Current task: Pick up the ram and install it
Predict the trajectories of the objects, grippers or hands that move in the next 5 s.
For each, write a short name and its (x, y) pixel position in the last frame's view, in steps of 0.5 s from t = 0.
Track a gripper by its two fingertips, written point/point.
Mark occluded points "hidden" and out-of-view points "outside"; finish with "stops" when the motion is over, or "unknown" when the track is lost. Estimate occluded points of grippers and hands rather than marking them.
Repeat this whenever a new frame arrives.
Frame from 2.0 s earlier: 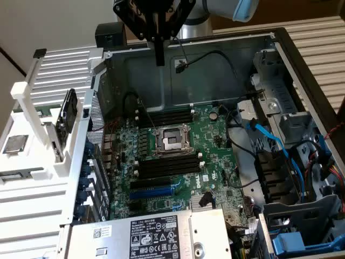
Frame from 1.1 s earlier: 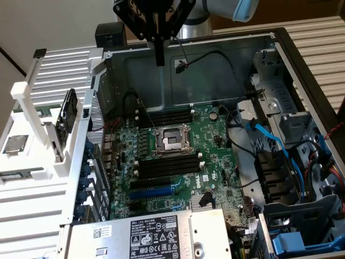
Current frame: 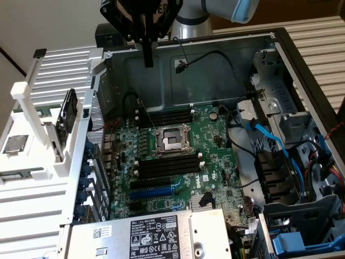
black robot gripper: (149, 67)/(149, 66) (134, 69)/(135, 67) (120, 71)/(120, 69) (105, 72)/(106, 70) (90, 74)/(91, 72) (73, 76)/(75, 74) (54, 78)/(57, 76) (38, 80)/(40, 78) (23, 83)/(26, 80) (11, 84)/(14, 81) outside

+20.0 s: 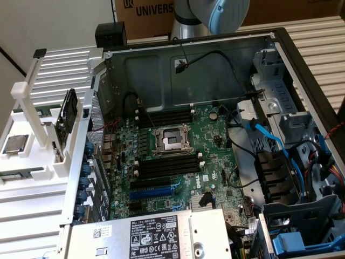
black robot gripper: outside outside outside outside outside outside (2, 149)/(4, 146) (5, 152)/(8, 148) (8, 155)/(10, 151) (11, 160)/(13, 155) (14, 162)/(16, 158)

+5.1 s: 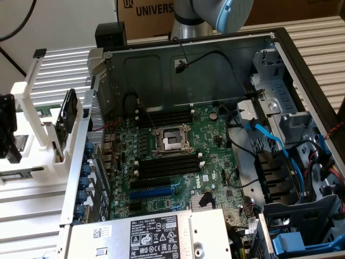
black robot gripper: (15, 163)/(17, 159) (16, 164)/(19, 159) (18, 164)/(21, 160) (20, 165)/(22, 161) (18, 167)/(20, 162) (18, 167)/(20, 163) (18, 168)/(21, 163) (18, 169)/(21, 163) (18, 171)/(21, 163) stops

